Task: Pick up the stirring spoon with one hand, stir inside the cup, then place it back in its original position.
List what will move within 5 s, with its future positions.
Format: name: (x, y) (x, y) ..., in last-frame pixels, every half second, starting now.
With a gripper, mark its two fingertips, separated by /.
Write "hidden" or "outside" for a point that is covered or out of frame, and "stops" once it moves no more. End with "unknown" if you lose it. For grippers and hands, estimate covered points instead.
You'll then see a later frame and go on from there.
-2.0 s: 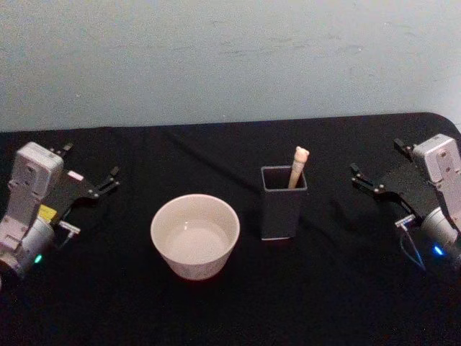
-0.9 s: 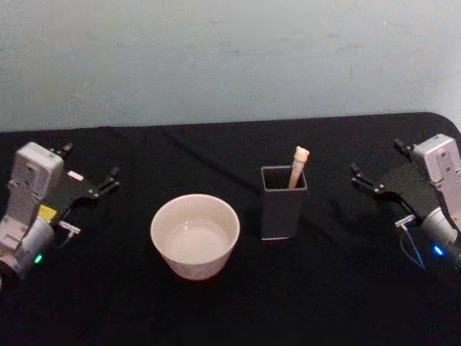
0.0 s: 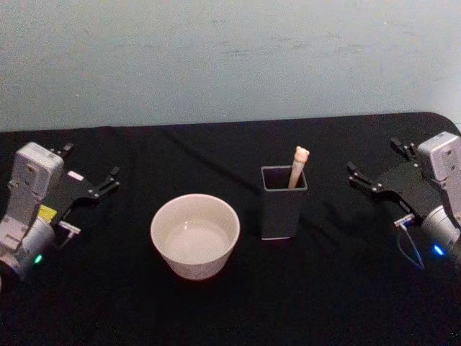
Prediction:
spoon with beige bear-topped handle: (292, 184) (292, 184) (292, 184) (292, 184) (292, 184) (292, 184) (295, 182) (295, 182) (290, 172) (295, 143) (289, 122)
robot's right gripper: (353, 166)/(394, 143) (327, 161)/(365, 139) (301, 168)/(332, 147) (284, 165)/(313, 143) (281, 165)/(311, 143) (284, 162)/(308, 145) (292, 157)/(302, 150) (293, 156)/(299, 151) (286, 144)/(293, 138) (297, 108)/(305, 102) (299, 83)/(307, 76)

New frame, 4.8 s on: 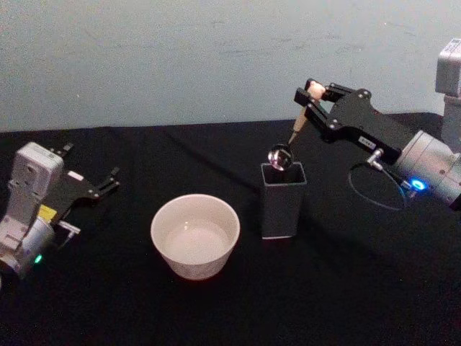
spoon with beige bear-topped handle: (297, 126) (277, 115) (247, 143) (217, 170) (200, 189) (203, 194) (205, 200) (206, 210) (205, 224) (205, 216) (205, 202)
robot's right gripper: (302, 93)/(309, 86) (282, 82)/(289, 75) (226, 107)/(233, 99) (197, 144)/(202, 134) (188, 168)/(193, 158) (184, 179)/(189, 170) (191, 177)/(196, 168) (207, 184)/(211, 174) (200, 205)/(204, 194) (181, 198)/(185, 188) (188, 176)/(193, 166)

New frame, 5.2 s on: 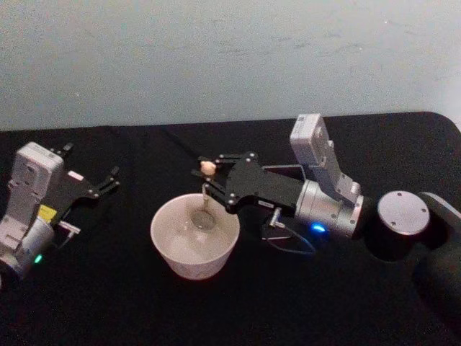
spoon with beige bear-topped handle: (205, 197) (217, 211) (206, 224) (198, 221) (210, 208) (213, 204) (199, 214) (189, 219) (196, 203) (210, 196) (212, 215)
robot's right gripper: (197, 172)/(202, 163) (213, 188)/(218, 178) (196, 203)/(201, 193) (181, 190)/(185, 180) (199, 171)/(204, 162) (214, 182)/(219, 173) (198, 207)/(203, 197) (177, 192)/(182, 182) (186, 173)/(191, 164) (201, 172)/(206, 163) (211, 186)/(216, 176)

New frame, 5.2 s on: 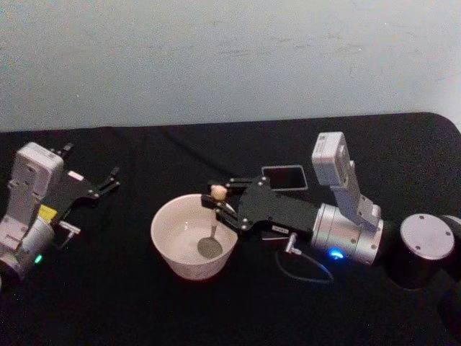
spoon with beige bear-topped handle: (213, 222) (195, 222) (198, 202) (207, 190) (218, 164) (252, 134) (286, 128) (297, 139) (292, 158) (286, 176) (285, 180)
robot's right gripper: (205, 198)/(210, 188) (183, 199)/(188, 189) (191, 174)/(196, 165) (198, 168)/(204, 159) (214, 137)/(219, 127) (255, 100)/(260, 90) (294, 95)/(300, 85) (301, 111)/(307, 101) (294, 123)/(299, 114) (281, 151)/(286, 142) (277, 161)/(282, 153)

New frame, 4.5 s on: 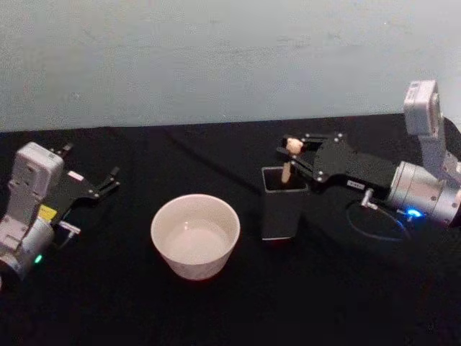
spoon with beige bear-topped handle: (286, 176) (285, 180) (283, 185) (283, 187) (283, 186) (291, 185) stops
robot's right gripper: (281, 151)/(286, 142) (277, 161)/(282, 153) (277, 165)/(282, 157) (274, 167)/(283, 154) (269, 175)/(288, 146) (270, 155)/(295, 122) (316, 102)/(355, 81) (315, 145)/(352, 127) stops

